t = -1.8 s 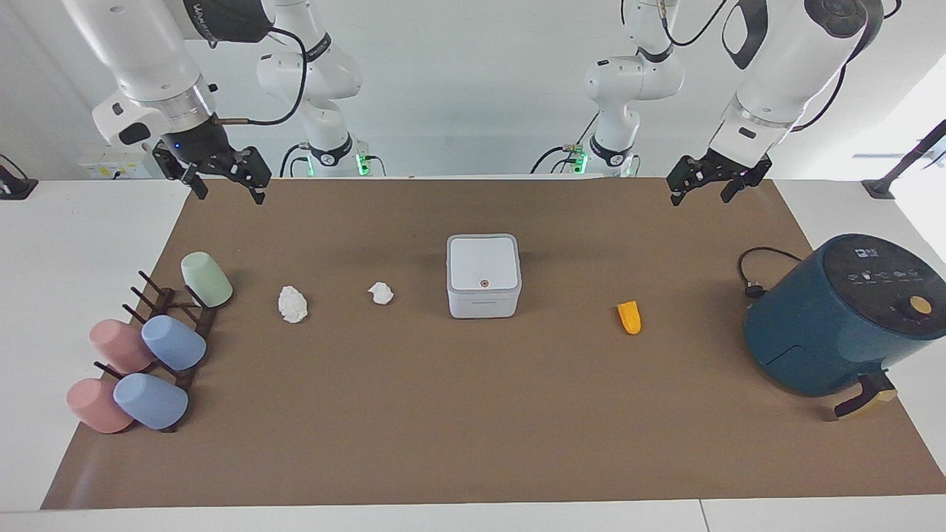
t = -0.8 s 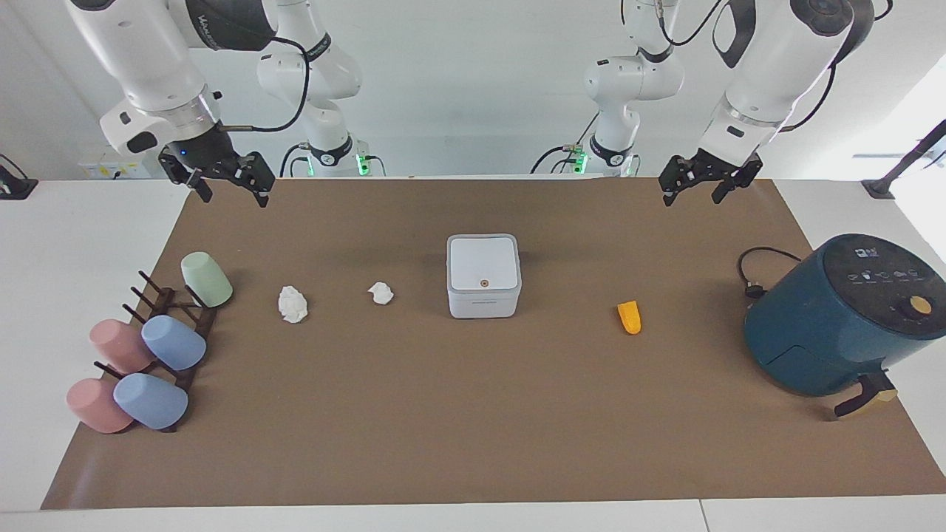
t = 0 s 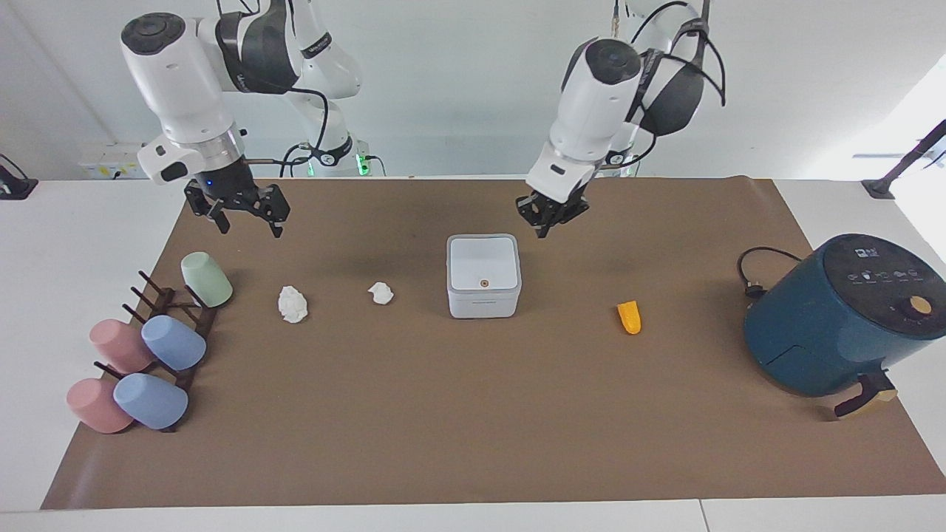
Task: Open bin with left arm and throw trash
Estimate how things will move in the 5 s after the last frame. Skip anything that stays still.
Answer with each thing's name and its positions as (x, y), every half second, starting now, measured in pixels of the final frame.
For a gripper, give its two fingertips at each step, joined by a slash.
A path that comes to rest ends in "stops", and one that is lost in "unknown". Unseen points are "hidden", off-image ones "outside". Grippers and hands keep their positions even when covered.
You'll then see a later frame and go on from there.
large crumpled white paper: (293, 304) (293, 304) (293, 304) (293, 304) (293, 304) (292, 308) (292, 302) (297, 290) (346, 262) (429, 266) (474, 268)
white bin lid: (483, 263) (483, 263) (483, 263) (483, 263) (483, 263) (483, 263) (483, 255) (482, 243) (482, 231) stops
robot's left gripper: (540, 237)/(540, 237) (495, 273)/(496, 273) (485, 282)/(486, 282) (486, 284)/(486, 284) (485, 285)/(486, 285) (484, 285)/(485, 285) (485, 279)/(485, 279) (506, 252)/(507, 252) (569, 228)/(569, 228) (623, 238)/(642, 239) (624, 278)/(665, 281)
robot's right gripper: (229, 232)/(277, 236) (254, 277)/(298, 280) (262, 295)/(304, 292) (269, 302)/(311, 296) (269, 303)/(310, 296) (280, 305)/(303, 301) (291, 305)/(292, 305) (300, 279)/(301, 279) (354, 253)/(355, 253) (437, 260)/(438, 260) (479, 260)/(480, 260)

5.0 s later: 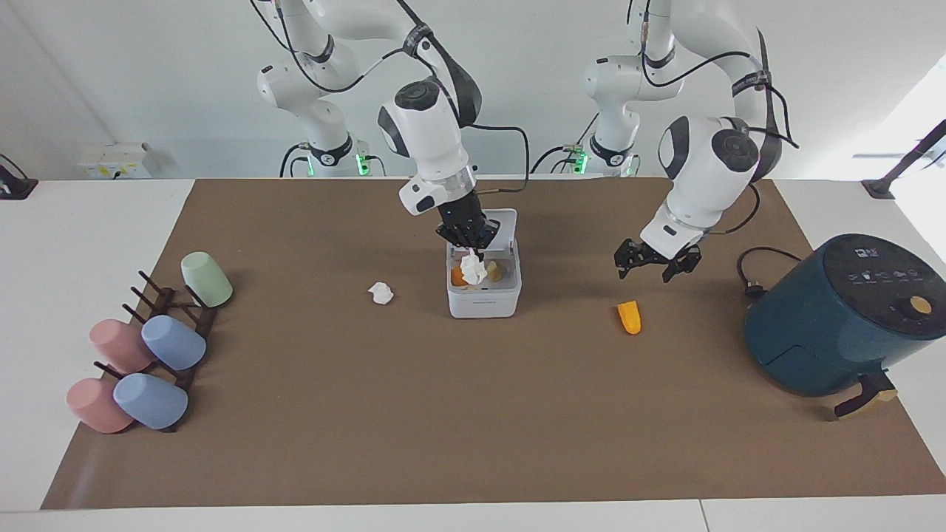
large crumpled white paper: (473, 267) (495, 276) stops
small crumpled white paper: (381, 293) (381, 293) (381, 293) (381, 293) (381, 293) (381, 293) (381, 293) (382, 293) (386, 291) (417, 275) (468, 262)
yellow-orange food piece: (630, 316) (630, 316) (632, 318) (615, 307) (553, 279) (502, 268) (495, 270) stops
robot's left gripper: (624, 276)/(665, 279) (612, 313)/(649, 315) (622, 322)/(636, 323) (622, 310)/(637, 310) (527, 273)/(543, 275) (487, 267)/(502, 270) (486, 270)/(501, 273) (475, 266)/(512, 272) (506, 265)/(549, 268) (611, 250)/(654, 249) (678, 210)/(726, 213)
robot's right gripper: (479, 261)/(479, 261) (478, 250)/(502, 250) (433, 258)/(476, 258) (356, 251)/(402, 250) (323, 251)/(369, 249) (333, 281)/(375, 279) (351, 298)/(390, 295) (366, 300)/(392, 297) (379, 298)/(384, 297) (410, 277)/(415, 276) (466, 263)/(471, 263)

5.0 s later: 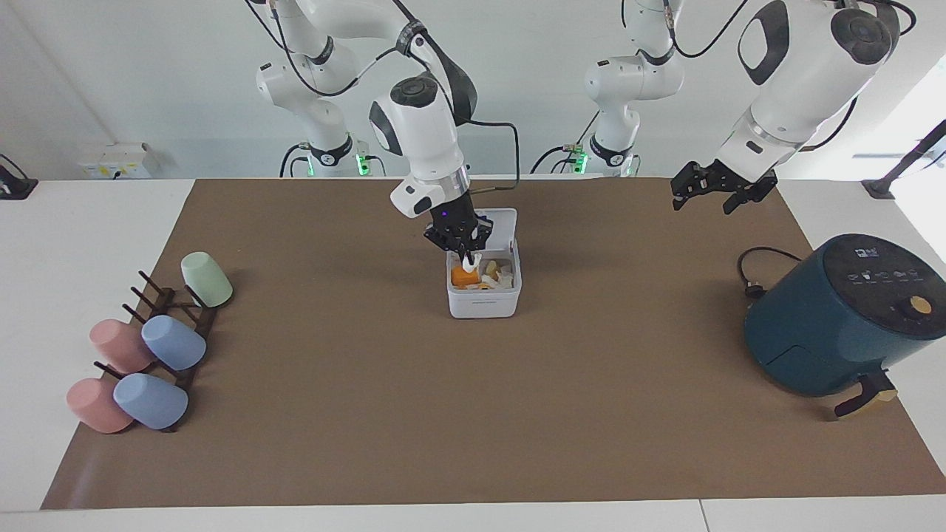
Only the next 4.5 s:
small crumpled white paper: (470, 262) (468, 276) (469, 284) stops
robot's left gripper: (679, 207)/(727, 210) (690, 170)/(740, 172) (693, 189)/(743, 190) stops
robot's right gripper: (466, 263)/(472, 263) (462, 259)/(488, 258) (410, 273)/(453, 274) (320, 289)/(365, 289) (263, 258)/(311, 259) (240, 213)/(293, 215) (247, 212)/(299, 214) (252, 208)/(304, 209) (221, 196)/(273, 200) (219, 190)/(271, 194)

